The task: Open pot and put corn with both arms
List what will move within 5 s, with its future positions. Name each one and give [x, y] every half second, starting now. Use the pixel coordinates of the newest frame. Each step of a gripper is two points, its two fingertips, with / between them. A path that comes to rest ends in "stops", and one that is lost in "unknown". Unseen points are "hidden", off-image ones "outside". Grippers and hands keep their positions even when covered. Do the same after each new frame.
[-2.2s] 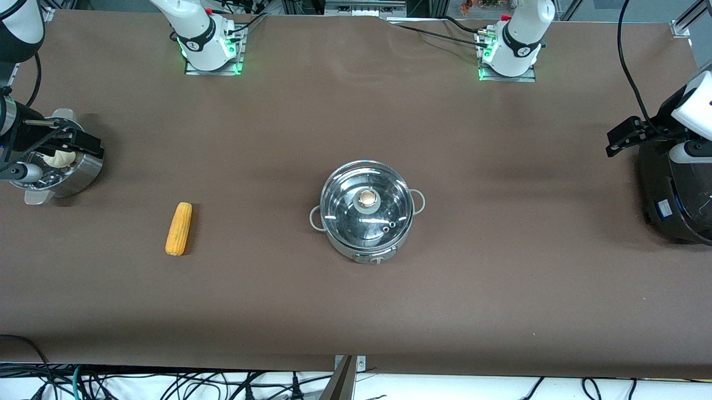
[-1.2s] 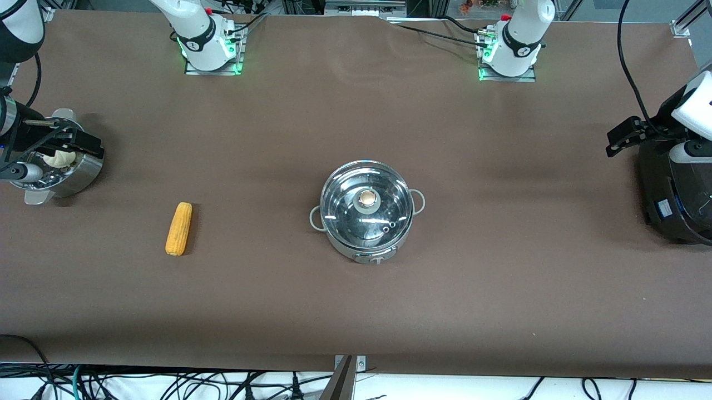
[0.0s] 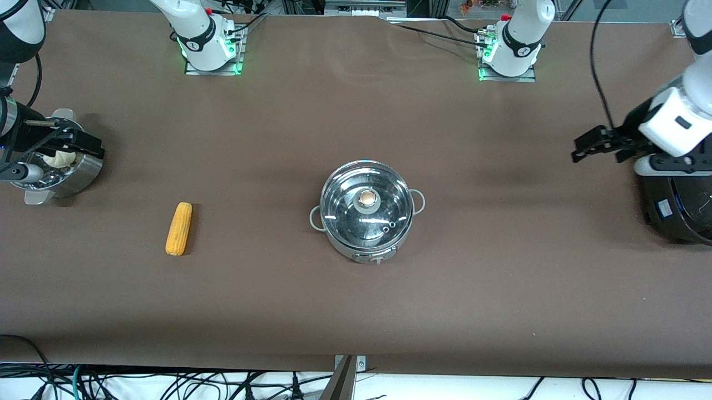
glass pot lid: [366, 204] [366, 204] [366, 204] [366, 204] [366, 204] [366, 204] [366, 204] [366, 204] [369, 203] [392, 198] [455, 198]
robot's left gripper: [576, 158]/[617, 158] [459, 164]/[498, 160] [402, 183]/[439, 176] [353, 169]/[388, 160] [352, 187]/[385, 177] [350, 201]/[382, 191] [353, 203]/[381, 194] [357, 203]/[377, 197] [358, 202]/[376, 197] [374, 188]/[393, 182] [459, 197]/[480, 194]
robot's right gripper: [57, 152]/[100, 155] [58, 156]/[101, 158] [62, 165]/[105, 167] [65, 172]/[107, 173] [70, 184]/[110, 186] [85, 204]/[123, 206] [118, 230]/[151, 231] [144, 232]/[174, 233] [160, 232]/[188, 233] [165, 230]/[193, 231] [170, 228]/[195, 229]

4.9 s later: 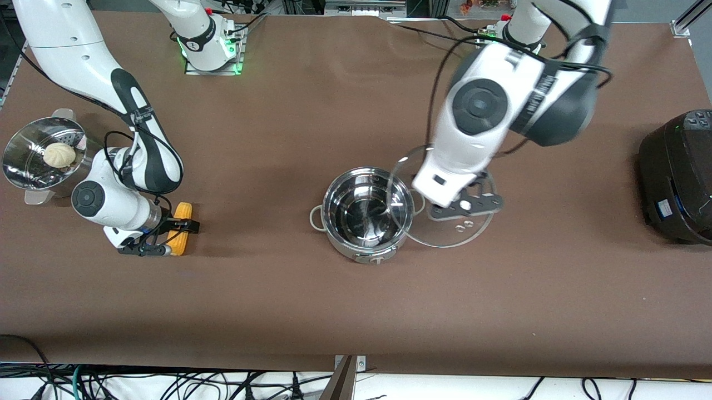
yellow corn cob: [178, 229] [175, 229] [172, 229] [169, 213] [235, 195] [309, 199] [356, 206] [362, 211] [361, 213] stops
glass pot lid: [441, 197] [492, 202] [544, 207] [533, 212] [526, 217] stops
robot's left gripper: [431, 192]/[452, 189] [531, 198]/[552, 198] [548, 203]/[566, 204] [532, 209]/[549, 210] [524, 213]/[539, 215] [526, 215]/[555, 216] [572, 189]/[612, 189] [604, 168]/[649, 167] [603, 166]/[649, 166] [607, 163]/[654, 163] [617, 158]/[665, 157]
robot's right gripper: [169, 228]/[195, 229] [178, 229]/[191, 229] [169, 229]/[180, 229] [145, 213]/[158, 212] [221, 194]/[234, 193] [303, 198]/[316, 197] [350, 203]/[362, 202] [356, 210]/[367, 209] [351, 210]/[378, 208] [316, 203]/[351, 200] [193, 195]/[235, 193]

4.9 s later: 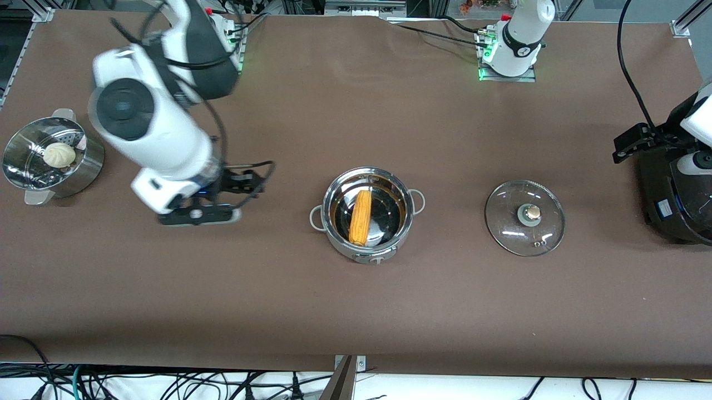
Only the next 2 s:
robot's right gripper: [209, 196]/[250, 194] [100, 198]/[146, 199] [41, 165]/[82, 170] [27, 130]/[73, 133] [42, 139]/[88, 141]

